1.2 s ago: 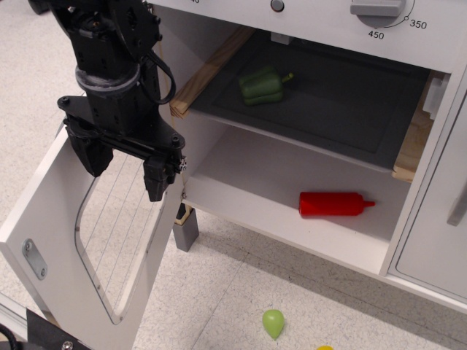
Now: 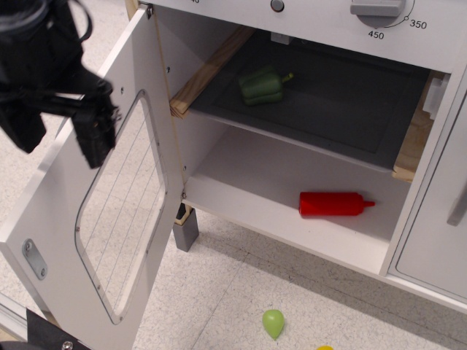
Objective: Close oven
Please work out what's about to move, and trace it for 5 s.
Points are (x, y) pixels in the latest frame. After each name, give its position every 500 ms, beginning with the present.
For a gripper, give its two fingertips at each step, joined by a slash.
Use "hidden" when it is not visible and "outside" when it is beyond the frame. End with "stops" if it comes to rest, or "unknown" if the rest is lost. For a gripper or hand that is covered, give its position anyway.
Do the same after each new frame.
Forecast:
white oven door with window: (104, 214) (141, 208) (178, 201) (214, 195) (249, 182) (247, 183) (246, 184) (250, 181) (266, 164) (280, 146) (287, 135)
black robot gripper: (28, 152)/(96, 168) (88, 158)/(156, 168) (147, 165)/(216, 169) (206, 172)/(277, 169) (249, 124)/(320, 110) (198, 165)/(267, 169) (186, 201)/(252, 217) (233, 219)/(296, 236) (277, 194)/(338, 205) (302, 160)/(361, 163) (310, 140)/(367, 138)

